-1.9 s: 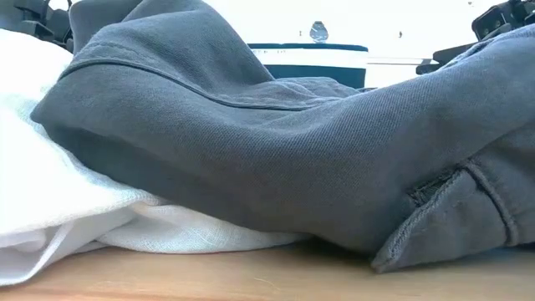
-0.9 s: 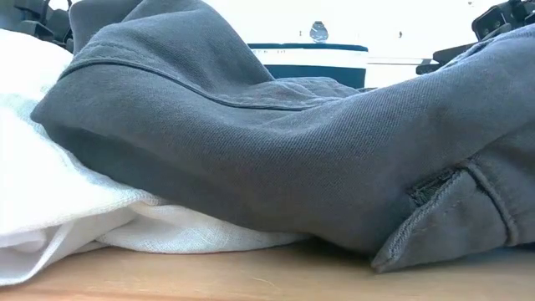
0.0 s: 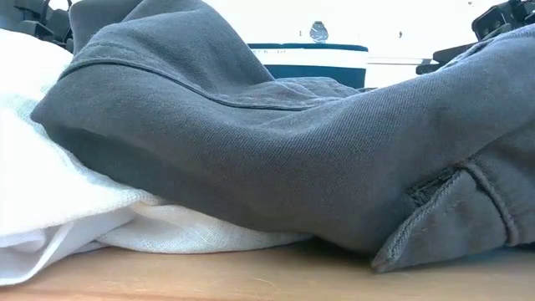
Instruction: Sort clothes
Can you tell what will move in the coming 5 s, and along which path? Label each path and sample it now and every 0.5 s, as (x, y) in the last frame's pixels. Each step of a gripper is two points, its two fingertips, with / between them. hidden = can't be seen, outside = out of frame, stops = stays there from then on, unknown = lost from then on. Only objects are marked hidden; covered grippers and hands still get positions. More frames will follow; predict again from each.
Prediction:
robot's left gripper: (142, 82)/(132, 75) (142, 82)/(132, 75) (142, 81)/(132, 75) (142, 82)/(132, 75) (142, 82)/(132, 75) (142, 82)/(132, 75) (143, 83)/(133, 74) (147, 84)/(143, 71) (146, 39)/(141, 22) outside outside
robot's right gripper: (431, 60)/(415, 72) (431, 60)/(415, 72) (431, 60)/(415, 71) (431, 60)/(415, 72) (431, 60)/(415, 72) (431, 60)/(415, 72) (431, 57)/(415, 68) (432, 29)/(416, 49) outside/(421, 14) outside outside

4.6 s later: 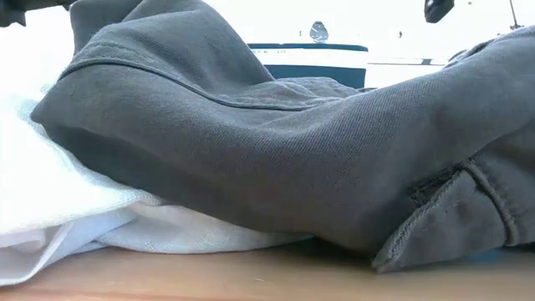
robot's left gripper: outside outside outside (241, 70)/(240, 54) (235, 84)/(234, 72) (226, 101)/(226, 88) (220, 121)/(218, 109) (240, 127)/(238, 118) (250, 105)/(247, 95) (262, 78)/(262, 65) (249, 99)/(248, 90)
robot's right gripper: outside outside outside/(384, 36) (372, 54)/(366, 80) (359, 64)/(355, 84) (362, 63)/(358, 84) (361, 62)/(358, 84) (362, 63)/(358, 84) (361, 45)/(357, 71) (332, 49)/(330, 76) (314, 79)/(316, 100)

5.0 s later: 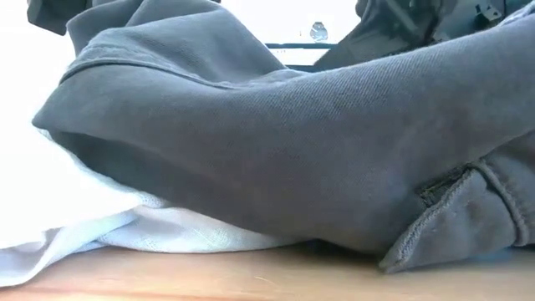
dark gray shorts: (310, 138) (309, 137) (308, 137) (306, 137) (305, 98) (291, 60) (319, 31) (323, 23) (311, 29) (315, 35) (320, 44)
blue knit garment: hidden hidden hidden (425, 229) (425, 227) (420, 222) stops
robot's left gripper: (249, 99)/(248, 90) (237, 118)/(234, 112) (237, 118)/(235, 112) (237, 118)/(235, 112) (251, 89)/(249, 76) outside outside outside outside outside (233, 45)/(228, 30)
robot's right gripper: (314, 79)/(316, 100) (324, 70)/(332, 81) (331, 97)/(342, 112) (310, 170)/(316, 176) outside outside outside outside outside outside outside

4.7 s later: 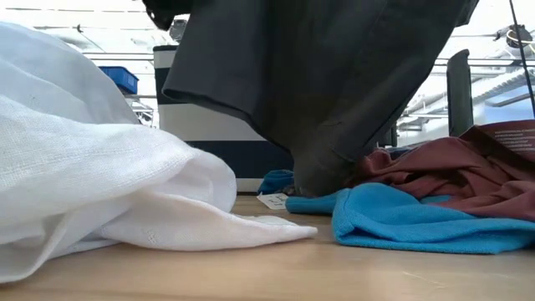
dark gray shorts: (316, 38) (323, 48) (330, 59) (331, 95) (326, 121) (324, 124) (272, 115) (259, 109) (265, 59) (272, 8) (288, 21)
white linen garment: (84, 157) (84, 157) (84, 157) (81, 157) (77, 156) (77, 156) (63, 154) (57, 154) (60, 154) stops
blue knit garment: (418, 219) (418, 219) (418, 219) (424, 227) (435, 238) (435, 238) (393, 242) (372, 237) (368, 236) (364, 234) (364, 234)
maroon garment: (464, 174) (464, 174) (464, 174) (474, 181) (485, 186) (485, 186) (464, 184) (443, 181) (435, 176) (426, 171) (426, 171)
robot's left gripper: (219, 5)/outside (228, 42)/(220, 28) outside outside outside outside outside outside outside (192, 2)/outside (194, 21)/(184, 1)
robot's right gripper: outside outside outside outside outside outside/(254, 17) outside/(172, 9) (176, 34)/(177, 35) outside outside outside

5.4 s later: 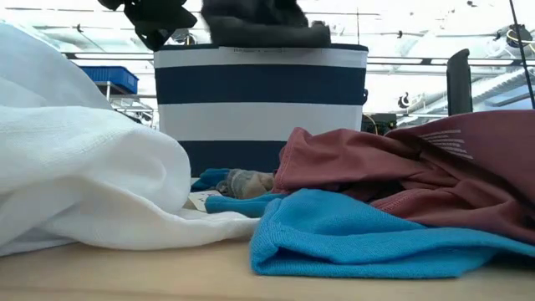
white linen garment: (63, 154) (63, 154) (63, 154) (63, 154) (63, 154) (63, 154) (63, 154) (63, 154) (63, 159) (65, 172) (89, 145)
robot's left gripper: (194, 21)/(184, 1) (185, 14)/outside (186, 14)/outside (186, 14)/outside (186, 15)/outside (186, 15)/outside outside outside (106, 123)/(94, 116) (86, 208)/(58, 215) (141, 90)/(141, 90)
robot's right gripper: outside (271, 92)/(271, 92) (284, 107)/(287, 108) (281, 63)/(292, 70) outside outside outside outside/(344, 0) outside outside outside

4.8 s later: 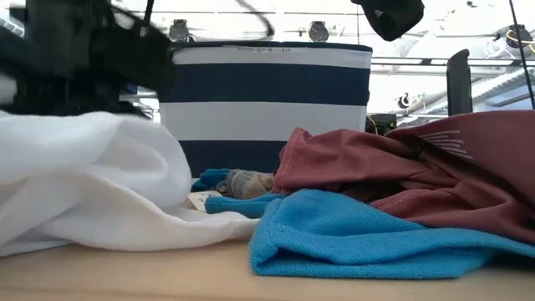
white linen garment: (65, 172) (125, 105) (92, 100) (95, 97) (102, 90) (111, 79) (120, 70) (113, 77) (187, 119) (242, 143) (242, 145)
blue knit garment: (364, 234) (374, 234) (368, 235) stops
robot's left gripper: (80, 194)/(78, 194) outside outside outside outside outside outside outside outside (67, 64)/(66, 64) (113, 23)/(94, 6)
robot's right gripper: outside outside/(357, 5) outside outside/(262, 5) outside outside outside outside outside outside outside

